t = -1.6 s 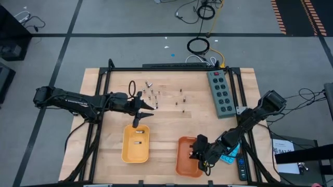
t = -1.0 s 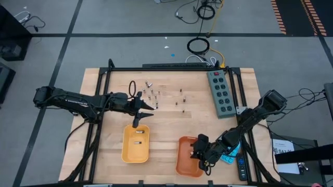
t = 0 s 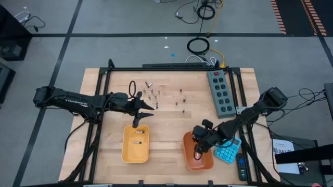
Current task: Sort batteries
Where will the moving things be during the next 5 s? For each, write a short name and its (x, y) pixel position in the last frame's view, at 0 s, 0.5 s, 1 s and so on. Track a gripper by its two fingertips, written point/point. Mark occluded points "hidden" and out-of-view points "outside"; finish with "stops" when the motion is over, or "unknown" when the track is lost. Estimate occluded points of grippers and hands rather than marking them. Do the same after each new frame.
robot's right gripper: (193, 137)/(193, 136) (191, 136)/(193, 132) (182, 121)/(184, 116) (182, 100)/(184, 96) (182, 99)/(184, 95) (183, 100)/(184, 98) (190, 98)/(190, 97) (187, 128)/(187, 127) (189, 139)/(189, 138) (188, 142)/(189, 139) (186, 132)/(188, 128)

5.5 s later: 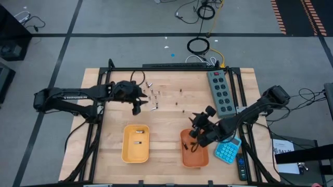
robot's left gripper: (147, 96)/(148, 101) (145, 88)/(148, 92) (142, 87)/(145, 91) (142, 87)/(145, 91) (143, 87)/(146, 91) (144, 87)/(146, 91) (144, 89)/(147, 93) (144, 89)/(147, 93) (145, 90)/(146, 91) (141, 89)/(142, 91) (135, 127)/(134, 129)
robot's right gripper: (190, 117)/(192, 113) (192, 116)/(194, 112) (193, 115)/(195, 111) (193, 115)/(195, 111) (193, 115)/(195, 111) (193, 115)/(195, 111) (193, 115)/(195, 111) (193, 115)/(195, 111) (193, 115)/(195, 111) (193, 115)/(195, 111) (190, 107)/(193, 103)

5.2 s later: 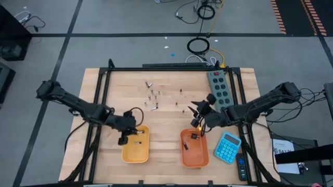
robot's left gripper: (138, 132)/(137, 134) (139, 135)/(138, 137) (140, 133)/(140, 139) (146, 118)/(146, 123) (145, 101)/(147, 106) (142, 100)/(144, 104) (144, 101)/(146, 106) (144, 98)/(146, 103) (147, 99)/(147, 100) (147, 97)/(148, 98) (144, 100)/(144, 101)

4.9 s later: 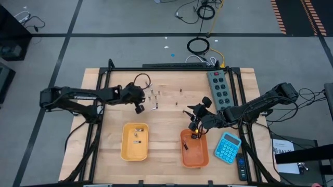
robot's left gripper: (145, 97)/(145, 98) (142, 106)/(142, 107) (140, 119)/(140, 121) (135, 136)/(135, 137) (134, 141)/(134, 142) (133, 140)/(133, 142) (132, 139)/(132, 141) (131, 136)/(131, 139) (136, 130)/(135, 134) (148, 108)/(149, 113) (151, 104)/(151, 109)
robot's right gripper: (185, 111)/(187, 107) (185, 111)/(187, 107) (185, 112)/(187, 108) (185, 111)/(187, 107) (185, 111)/(187, 107) (185, 111)/(187, 107) (185, 111)/(187, 107) (185, 111)/(187, 107) (185, 111)/(187, 107) (183, 107)/(185, 103) (183, 93)/(185, 90)

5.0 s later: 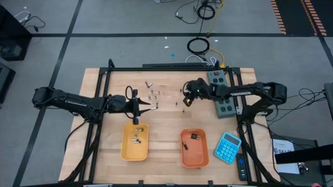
black battery: (181, 90) hidden hidden hidden hidden (189, 132) (190, 141) (188, 142) stops
robot's left gripper: (151, 104)/(151, 109) (151, 102)/(151, 107) (151, 103)/(151, 108) (151, 103)/(151, 108) (150, 104)/(150, 109) (150, 105)/(150, 109) (150, 104)/(150, 109) (150, 104)/(150, 109) (150, 104)/(150, 109) (149, 97)/(150, 101) (149, 99)/(149, 102)
robot's right gripper: (183, 93)/(185, 90) (177, 88)/(179, 85) (178, 91)/(181, 88) (179, 90)/(180, 89) (181, 102)/(181, 102) (188, 135)/(188, 135) (190, 142)/(191, 140) (190, 142)/(191, 140) (187, 133)/(188, 131) (182, 112)/(182, 110) (178, 106)/(179, 104)

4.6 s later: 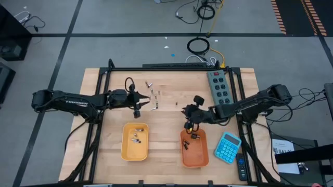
robot's left gripper: (149, 97)/(150, 102) (148, 101)/(149, 104) (148, 93)/(149, 96) (152, 99)/(151, 103) (152, 90)/(152, 94) (150, 92)/(151, 96) (147, 91)/(148, 93) (148, 90)/(149, 93) (146, 78)/(147, 81) (152, 82)/(152, 85) (157, 84)/(158, 87)
robot's right gripper: (182, 111)/(182, 108) (179, 104)/(180, 102) (181, 105)/(181, 104) (183, 104)/(183, 103) (183, 100)/(184, 97) (184, 102)/(186, 99) (185, 105)/(187, 103) stops

